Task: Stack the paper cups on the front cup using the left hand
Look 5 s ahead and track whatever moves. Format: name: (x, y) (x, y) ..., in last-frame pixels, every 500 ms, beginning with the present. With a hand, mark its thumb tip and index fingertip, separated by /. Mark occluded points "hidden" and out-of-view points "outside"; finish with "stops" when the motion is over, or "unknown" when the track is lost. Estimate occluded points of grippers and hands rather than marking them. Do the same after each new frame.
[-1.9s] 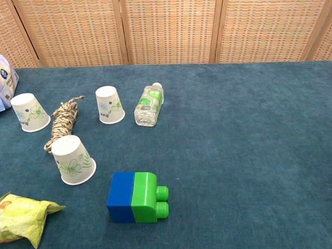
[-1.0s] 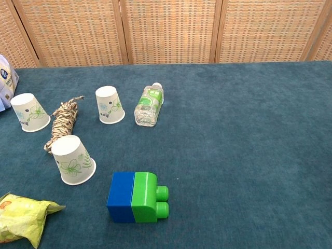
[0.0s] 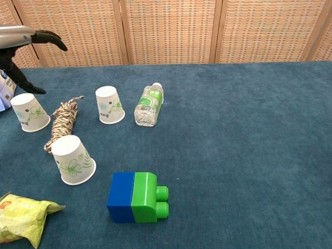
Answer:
white floral paper cup: (110, 105) (110, 105) (110, 105) (109, 104) (109, 95) (86, 82) (49, 105) (52, 124) (65, 134) (70, 149) (72, 155)
left robot hand: (46, 93)/(67, 50) (89, 94)/(103, 66) (102, 102)/(114, 77) (107, 104)/(112, 88) (106, 95)/(112, 78) (75, 81)/(90, 60) (32, 104)/(56, 82) (35, 125)/(59, 102) (51, 134)/(73, 115) (53, 118)/(90, 80) (13, 93)/(47, 57)

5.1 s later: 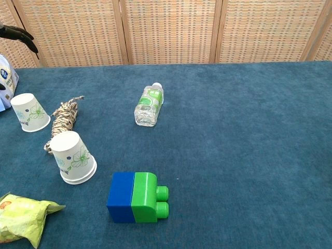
white floral paper cup: (31, 113) (31, 113) (31, 113) (31, 113) (29, 111) (39, 95) (68, 91) (66, 108) (60, 123) (67, 145) (71, 154)
left robot hand: (5, 88)/(38, 53) (0, 95)/(20, 62) (9, 107)/(27, 83) (12, 112)/(25, 93) (16, 110)/(24, 93) (29, 92)/(37, 75) (49, 86)/(66, 64) (45, 103)/(66, 80) (39, 118)/(61, 96) (37, 127)/(66, 103) (34, 125)/(70, 78)

